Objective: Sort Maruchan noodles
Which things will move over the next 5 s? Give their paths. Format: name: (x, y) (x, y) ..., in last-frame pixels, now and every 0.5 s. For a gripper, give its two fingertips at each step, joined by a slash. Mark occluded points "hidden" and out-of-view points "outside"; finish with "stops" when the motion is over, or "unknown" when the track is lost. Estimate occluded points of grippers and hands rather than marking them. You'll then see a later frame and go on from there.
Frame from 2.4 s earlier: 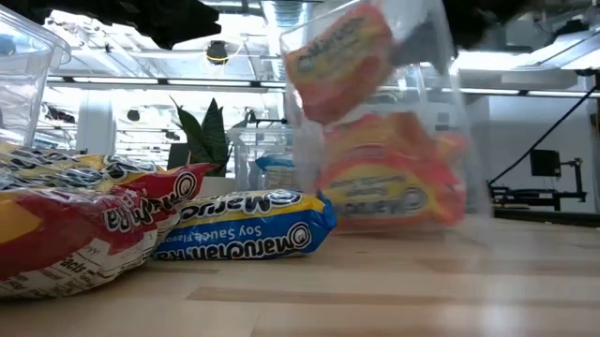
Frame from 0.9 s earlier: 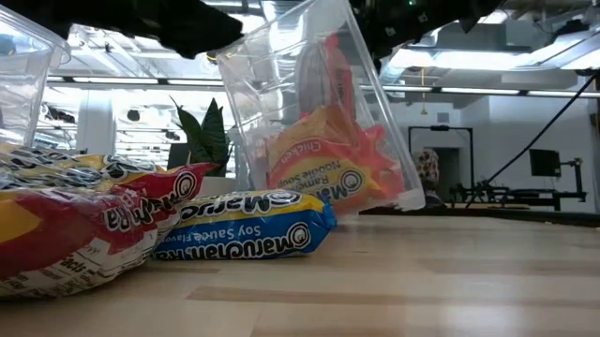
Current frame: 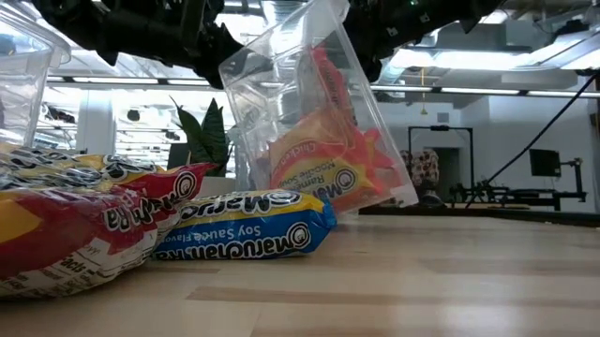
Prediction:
clear plastic bin: (317, 114) (407, 152) (407, 152) (398, 152) (354, 153) (324, 154) (314, 155) (307, 155) stops
orange chicken ramen packet: (332, 170) (454, 171) (454, 171) (445, 172) (399, 173) (368, 174) (359, 175) (352, 175) stops
orange chicken ramen packet: (332, 96) (359, 189) (359, 189) (351, 189) (313, 189) (287, 189) (279, 189) (272, 189) stops
robot's left gripper: (265, 96)/(265, 96) (242, 142)/(242, 142) (225, 91)/(225, 91) (208, 56)/(208, 56) stops
robot's right gripper: (313, 56)/(315, 65) (327, 53)/(330, 69) (426, 80)/(425, 87) (538, 100)/(538, 100) (489, 133)/(489, 133) (403, 140)/(404, 140) (422, 117)/(422, 118) (537, 156)/(537, 158) outside/(403, 29) (351, 83)/(325, 95) (323, 136)/(292, 126)

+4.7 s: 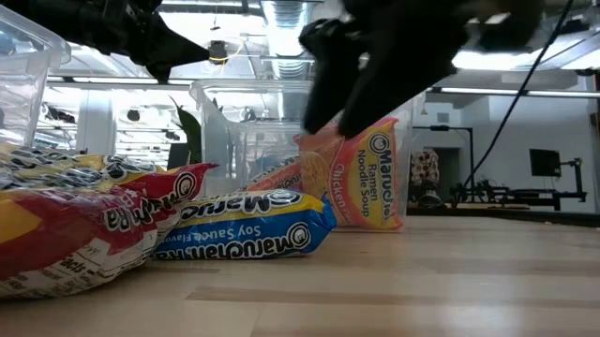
blue soy sauce ramen packet: (236, 226) (236, 226) (236, 226) (236, 226) (238, 223) (324, 222) (432, 222) (539, 221) (494, 214) (469, 210) (461, 210)
robot's right gripper: (341, 136)/(310, 131) (301, 146)/(277, 137) (296, 172)/(295, 172) (272, 157)/(272, 156) (255, 205)/(255, 205) (381, 221)/(381, 221) (555, 226)/(553, 226) (557, 217)/(556, 217) (480, 206)/(480, 206) (440, 196)/(440, 196) (447, 173)/(447, 173)

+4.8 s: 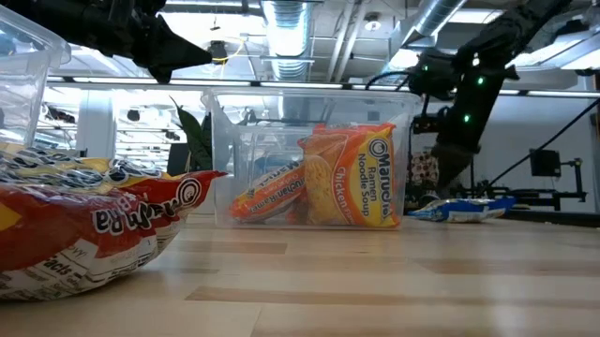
blue soy sauce ramen packet: (461, 210) (461, 210) (461, 210) (460, 204) (458, 193) (442, 180) (370, 150) (317, 139) (292, 155) stops
robot's left gripper: (211, 57)/(211, 57) (210, 62)/(210, 62) (210, 62)/(210, 62) (210, 62)/(210, 62) (210, 62)/(210, 62) (210, 62)/(210, 62) (212, 57)/(212, 57) (212, 56)/(212, 56) (212, 57)/(212, 57) (218, 31)/(216, 28) (227, 18)/outside
robot's right gripper: (439, 187)/(440, 186) (465, 166)/(469, 165) (456, 192)/(475, 191) (447, 212)/(468, 208) (459, 212)/(459, 212) (452, 158)/(452, 158) (391, 105)/(391, 105) (326, 98)/(328, 100) (335, 76)/(346, 85) (374, 75)/(381, 86) (381, 83)/(390, 87)

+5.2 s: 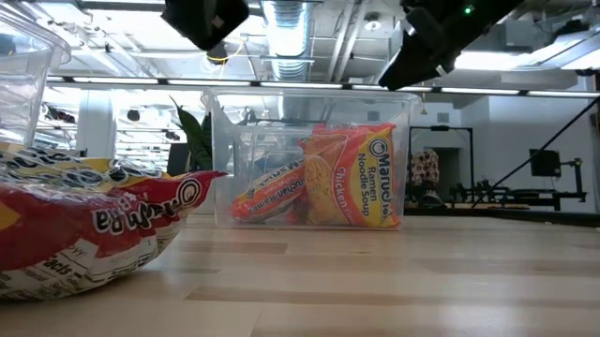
red beef ramen packet: (81, 221) (81, 221) (85, 218) (89, 216) (92, 213) hidden hidden (3, 97) stops
robot's left gripper: (211, 30)/outside (171, 163)/(74, 133) (184, 186)/(98, 168) (148, 217)/(77, 203) (169, 144)/(169, 144) outside outside outside (126, 10)/(115, 0) (217, 51)/(210, 39) (221, 46)/(214, 31)
robot's right gripper: (381, 85)/(390, 89) (380, 91)/(391, 94) (379, 91)/(391, 94) (379, 91)/(391, 94) (379, 91)/(390, 94) (379, 91)/(390, 94) (379, 91)/(390, 94) (379, 91)/(390, 94) (379, 91)/(390, 94) (379, 91)/(390, 94) (440, 61)/(439, 83)

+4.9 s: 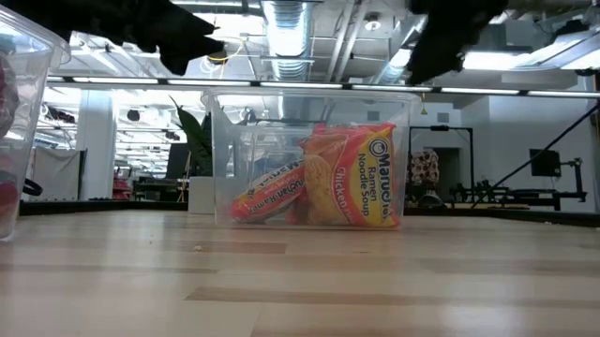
red beef ramen packet: hidden hidden hidden hidden hidden (558, 241) (526, 237) (487, 233) (462, 231) stops
robot's right gripper: (402, 75)/(406, 89) outside outside outside outside outside (457, 144)/(456, 145) (481, 178)/(477, 188) (446, 169)/(444, 194) (430, 172)/(435, 189) (436, 228)/(437, 236)

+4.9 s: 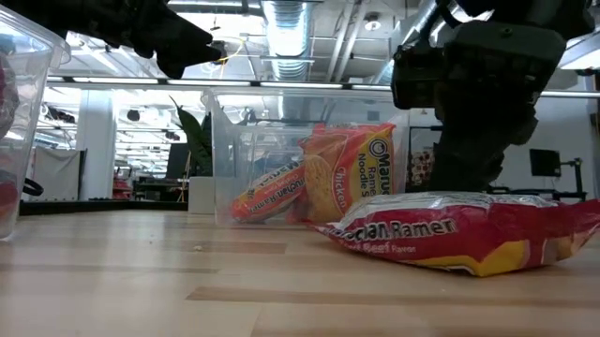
red beef ramen packet: (459, 232) (449, 188) (436, 88) (280, 13) (131, 2) (14, 0) (21, 5) hidden hidden hidden hidden
robot's left gripper: (220, 53)/(213, 40) (220, 55)/(215, 42) (220, 46)/(219, 32) (204, 5)/outside (200, 5)/outside (200, 6)/outside (200, 8)/outside (200, 13)/outside (200, 17)/outside (209, 25)/(204, 9) (213, 57)/(213, 55)
robot's right gripper: (435, 216)/(436, 227) (448, 239)/(448, 240) (420, 79)/(420, 81) (278, 22)/(278, 23) outside outside outside outside (290, 76)/(282, 88) outside/(347, 21) outside/(375, 14)

